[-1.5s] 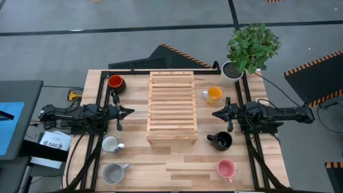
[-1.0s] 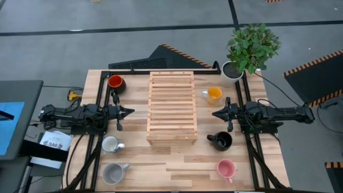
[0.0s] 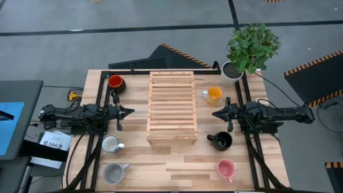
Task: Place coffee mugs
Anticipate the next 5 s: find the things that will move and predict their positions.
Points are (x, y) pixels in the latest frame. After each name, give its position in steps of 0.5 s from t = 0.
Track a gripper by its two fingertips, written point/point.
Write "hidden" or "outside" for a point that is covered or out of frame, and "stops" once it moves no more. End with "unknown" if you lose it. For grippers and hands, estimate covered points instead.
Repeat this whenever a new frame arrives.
robot's right gripper: (212, 114)/(212, 113) (212, 114)/(212, 113) (212, 114)/(212, 113) (212, 114)/(212, 113) (212, 114)/(212, 113) (218, 96)/(218, 96) (211, 99)/(211, 99) (222, 105)/(227, 104) (228, 106)/(234, 107) (221, 96)/(226, 98) (217, 96)/(223, 97)

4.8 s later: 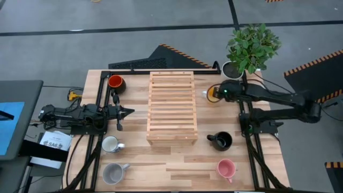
yellow mug with white handle: (213, 95) (214, 95) (220, 90) (203, 81) (186, 73) (186, 75) (184, 75) stops
robot's right gripper: (217, 95)/(223, 97) (218, 97)/(221, 97) (225, 91)/(226, 90) (195, 74)/(195, 74) (191, 69)/(191, 68) (190, 73)/(191, 72) (188, 72)/(189, 70) (185, 68)/(190, 63) (191, 69)/(194, 64) (200, 79)/(203, 74) (199, 79)/(201, 74)

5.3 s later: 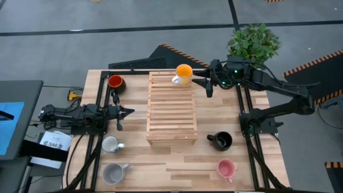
black mug with red interior: (117, 85) (117, 85) (117, 85) (117, 85) (117, 85) (117, 85) (115, 85) (122, 80) (142, 75) (154, 75) (157, 76)
robot's left gripper: (134, 110)/(134, 110) (134, 110)/(134, 110) (121, 89)/(121, 89) (118, 79)/(118, 79) (117, 81)/(120, 82) (120, 84)/(126, 86) (122, 87)/(124, 88) (125, 81)/(126, 81) (151, 79)/(151, 79) (160, 86)/(160, 86) (161, 85)/(161, 85)
robot's right gripper: (192, 81)/(194, 75) (188, 77)/(189, 72) (192, 73)/(193, 68) (192, 74)/(192, 68) (192, 76)/(192, 71) stops

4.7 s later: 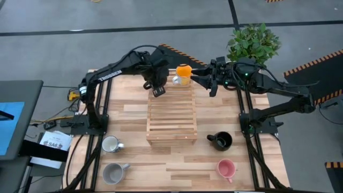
white mug with blue pattern: (112, 145) (112, 145) (112, 145) (112, 145) (112, 145) (112, 145) (112, 145) (112, 145) (112, 145) (112, 145) (117, 139)
robot's left gripper: (161, 84)/(161, 85) (162, 85)/(162, 85) (162, 83)/(163, 86) (163, 81)/(165, 85) (163, 73)/(165, 78) (157, 62)/(159, 68) (140, 74)/(141, 81) (132, 80)/(132, 87) (116, 125)/(116, 130) (113, 134)/(113, 139) (112, 137)/(112, 141)

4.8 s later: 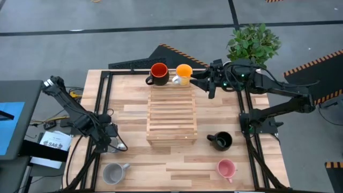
white mug with blue pattern: (112, 145) (122, 133) (132, 120) (143, 108) (155, 96) (161, 91) stops
robot's left gripper: (112, 136)/(112, 141) (113, 140)/(113, 141) (118, 121)/(118, 121) (147, 93)/(147, 93) (154, 87)/(154, 87) (157, 84)/(157, 85) (157, 83)/(157, 84) (157, 84)/(157, 84) (159, 85)/(159, 86) (159, 80)/(160, 84) (156, 71)/(159, 77)

